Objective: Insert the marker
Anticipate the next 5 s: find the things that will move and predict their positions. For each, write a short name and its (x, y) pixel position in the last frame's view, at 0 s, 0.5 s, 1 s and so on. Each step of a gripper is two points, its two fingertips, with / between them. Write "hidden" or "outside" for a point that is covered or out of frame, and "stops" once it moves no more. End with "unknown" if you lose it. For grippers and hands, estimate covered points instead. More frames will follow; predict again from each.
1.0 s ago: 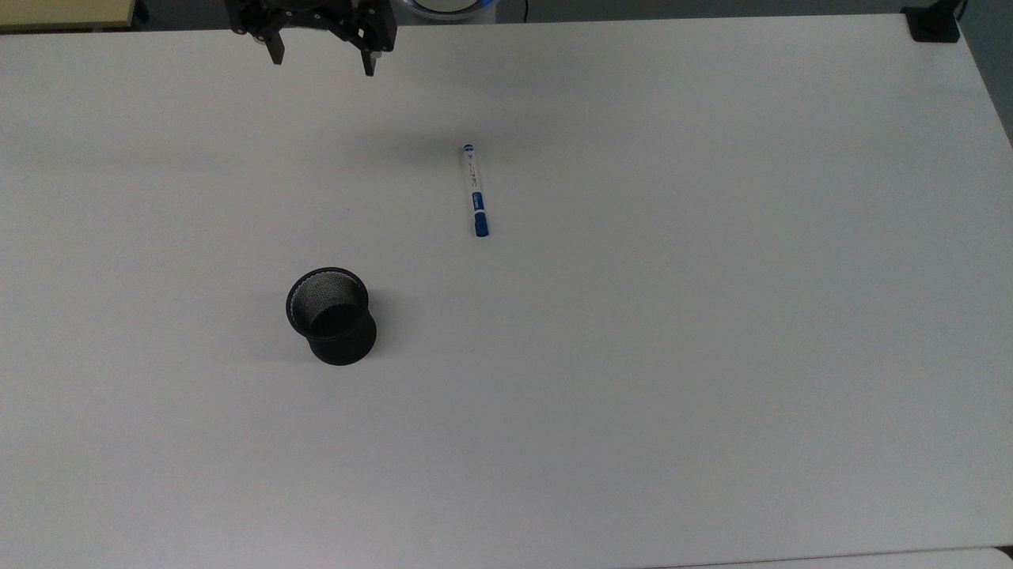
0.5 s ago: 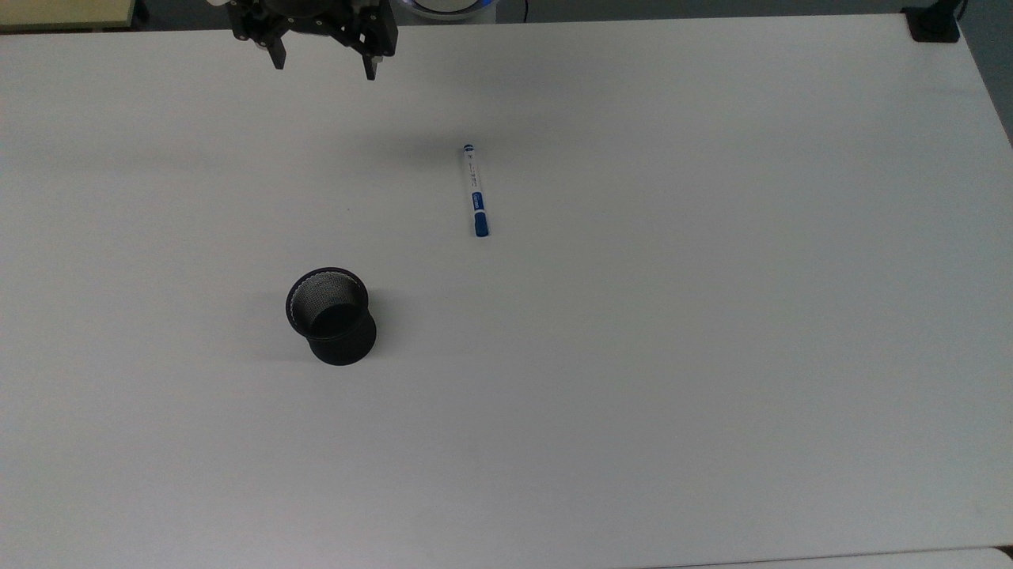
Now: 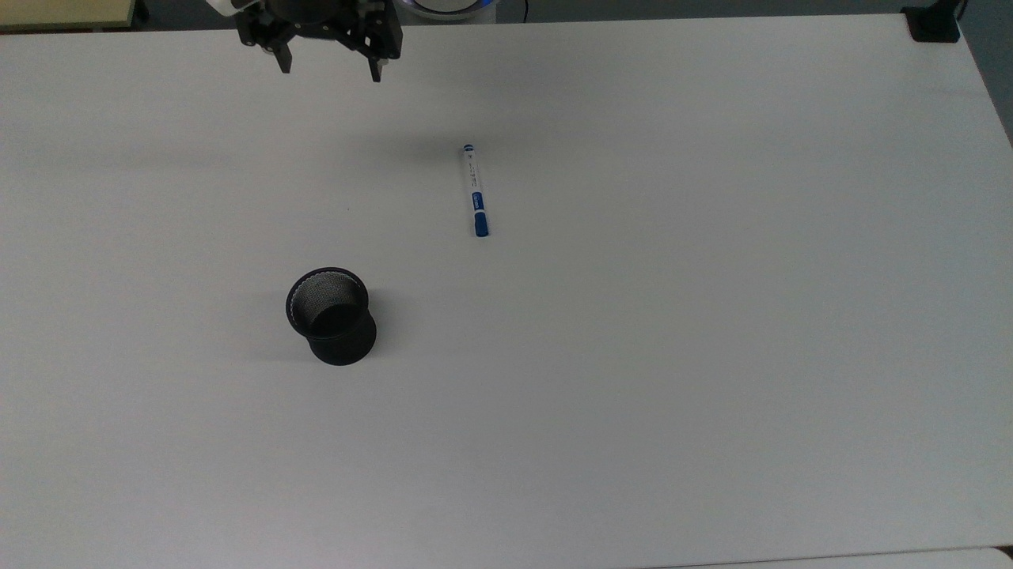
blue and white marker: (476, 191) (476, 191) (476, 191) (476, 191) (476, 191) (481, 190) (484, 191) (477, 196) (434, 208) (362, 230) (324, 263)
gripper: (294, 72)/(374, 79) (372, 124)/(446, 122) (417, 188)/(483, 187) (452, 207)/(511, 207) (465, 211)/(510, 213) (477, 214)/(505, 216) (485, 216)/(498, 217) (485, 222)/(498, 223) (426, 231)/(442, 233) (346, 238)/(365, 242) (316, 269)/(334, 273)

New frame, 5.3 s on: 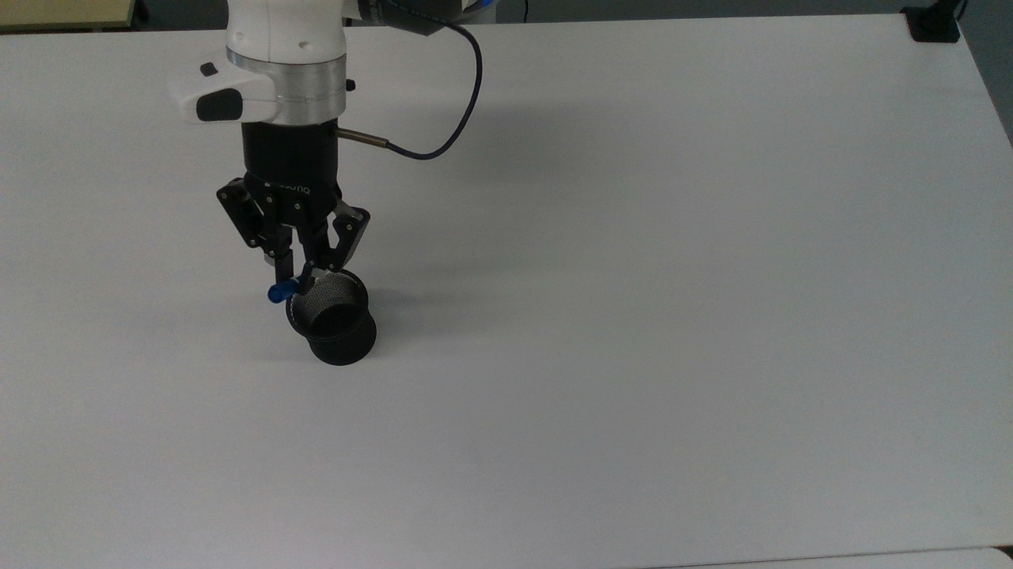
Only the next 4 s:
blue and white marker: (304, 280) (300, 305) (311, 308) (322, 303) (331, 305) stops
gripper: (292, 287)/(309, 291) (283, 315)/(300, 319) (295, 322)/(312, 326) (309, 320)/(325, 324) (299, 316)/(336, 325) (285, 286)/(339, 304) (346, 173)/(410, 189) (351, 74)/(432, 90) (350, 69)/(432, 81)

